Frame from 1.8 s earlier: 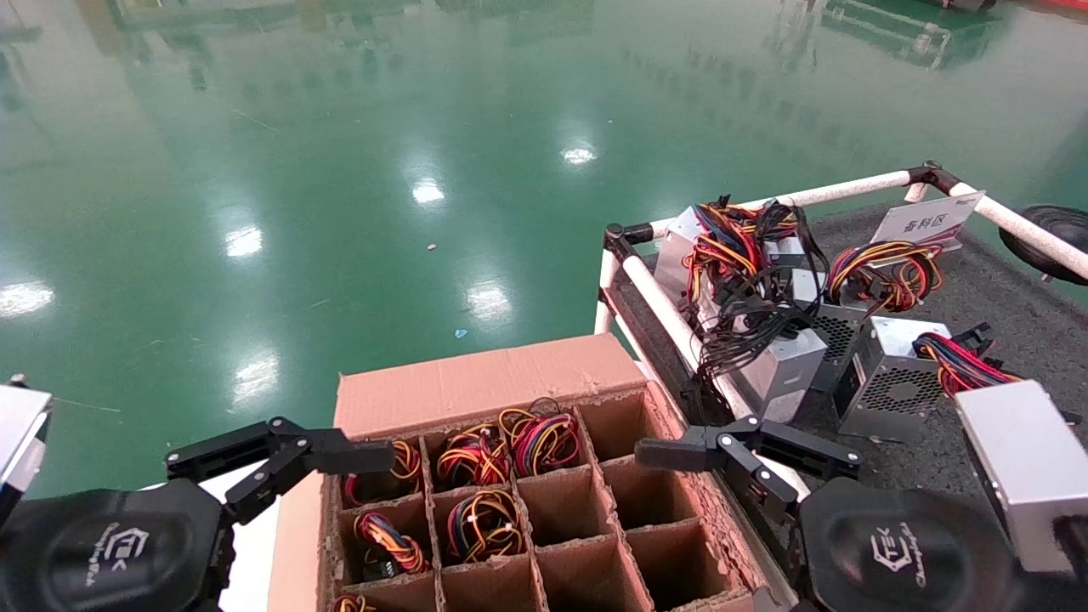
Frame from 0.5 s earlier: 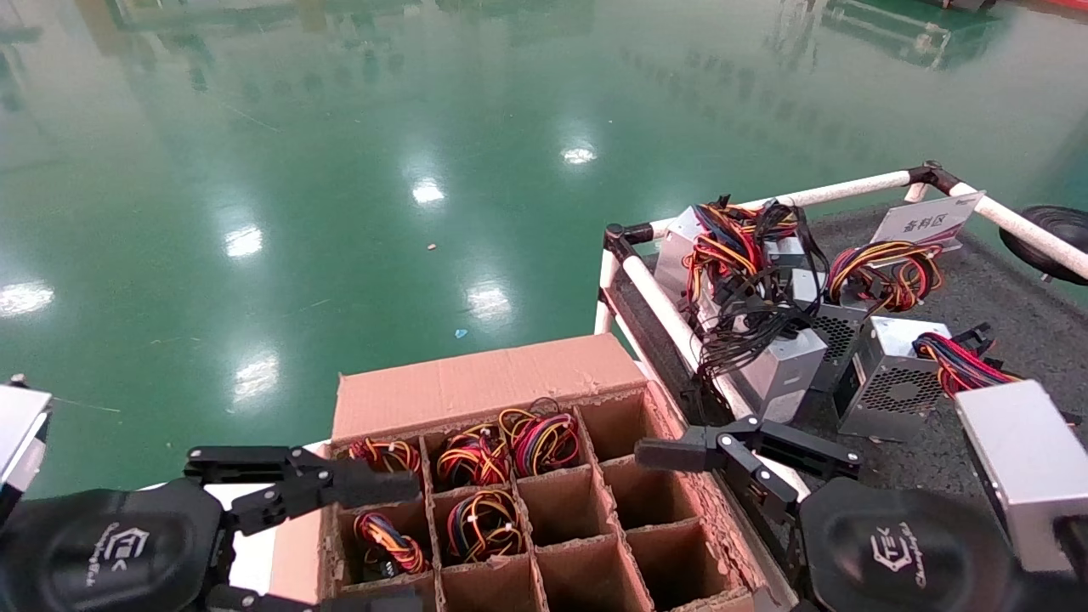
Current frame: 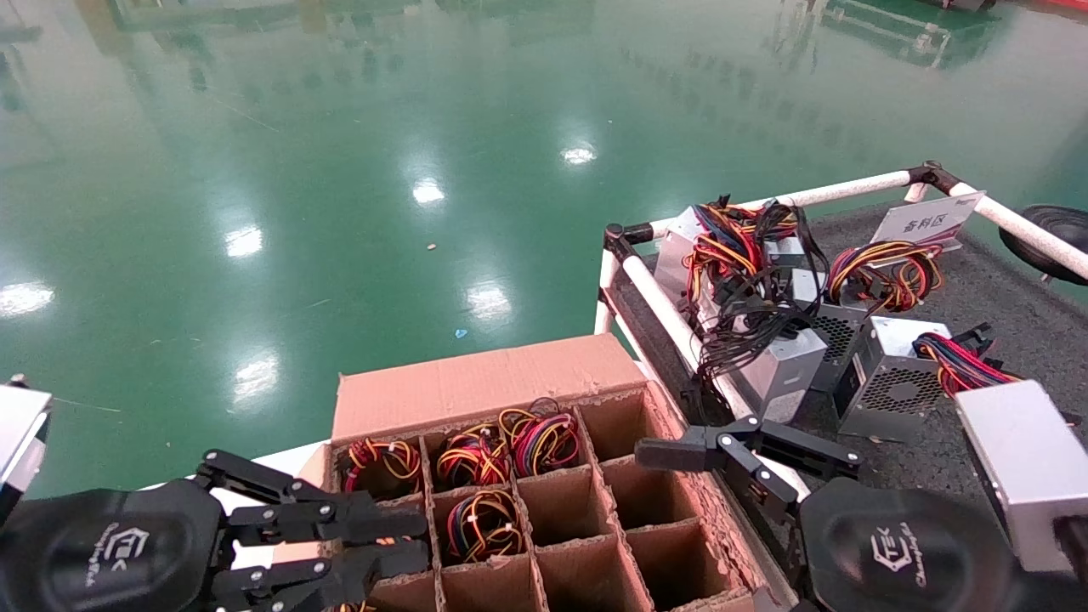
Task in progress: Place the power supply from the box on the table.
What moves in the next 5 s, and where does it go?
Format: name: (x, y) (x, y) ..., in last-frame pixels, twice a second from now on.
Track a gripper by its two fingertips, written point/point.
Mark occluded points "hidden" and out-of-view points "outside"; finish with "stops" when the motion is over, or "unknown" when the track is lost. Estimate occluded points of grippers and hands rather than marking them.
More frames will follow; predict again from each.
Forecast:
silver power supply with colored cables: (547, 462) (547, 462) (547, 462) (547, 462) (547, 462) (547, 462) (546, 464) (542, 457) (612, 323) (713, 196) (861, 222)
robot's left gripper: (332, 566)/(335, 522) (335, 548)/(336, 538) (334, 554)/(336, 533) (326, 584)/(332, 508) outside/(318, 482) outside/(310, 472) stops
robot's right gripper: outside/(638, 498) outside/(638, 498) (591, 608)/(609, 490) (535, 497)/(560, 421) (537, 487)/(560, 419) (528, 477)/(549, 419) (530, 471)/(544, 436) (531, 430)/(536, 420) (576, 283)/(579, 280) outside outside

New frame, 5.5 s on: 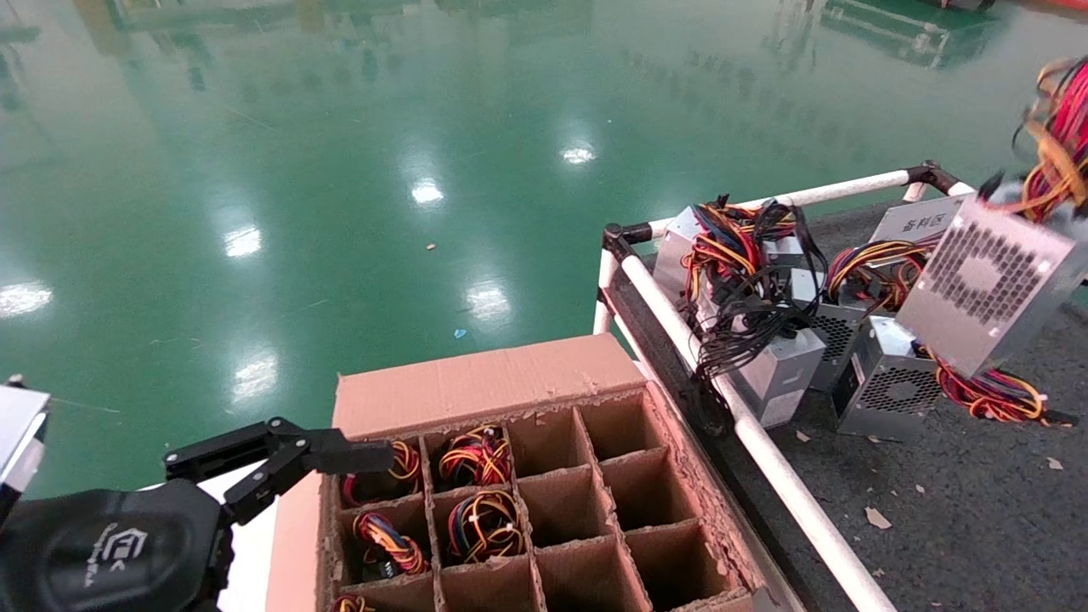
silver power supply with colored cables: (1010, 248) (962, 313) (920, 348) (868, 376) (839, 412) (836, 423) (842, 421) (848, 419) stops
robot's right gripper: outside outside (1040, 211)/(1042, 211) (945, 279)/(946, 278) (875, 345)/(877, 344) (846, 373)/(849, 370) (872, 370)/(881, 362) (922, 384)/(945, 361) (943, 350)/(976, 321) (883, 317)/(911, 284) (814, 360)/(836, 309)

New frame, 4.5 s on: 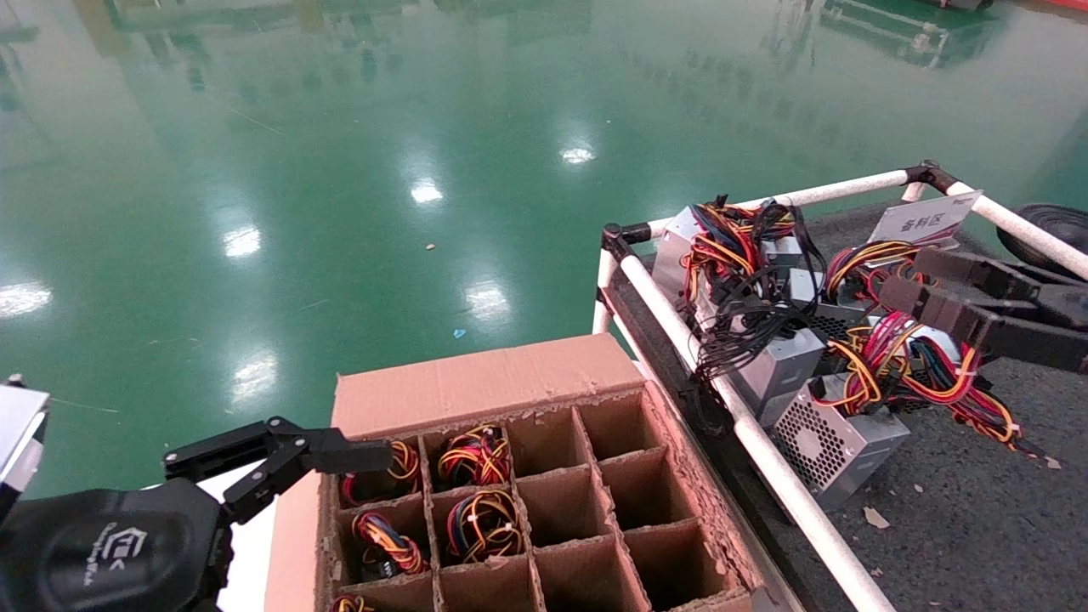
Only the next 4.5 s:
robot's right gripper: (883, 317)/(911, 284) (814, 360)/(836, 309) (749, 427)/(765, 351) (685, 532)/(695, 418) outside/(636, 501) outside/(633, 505) outside/(636, 500) stops

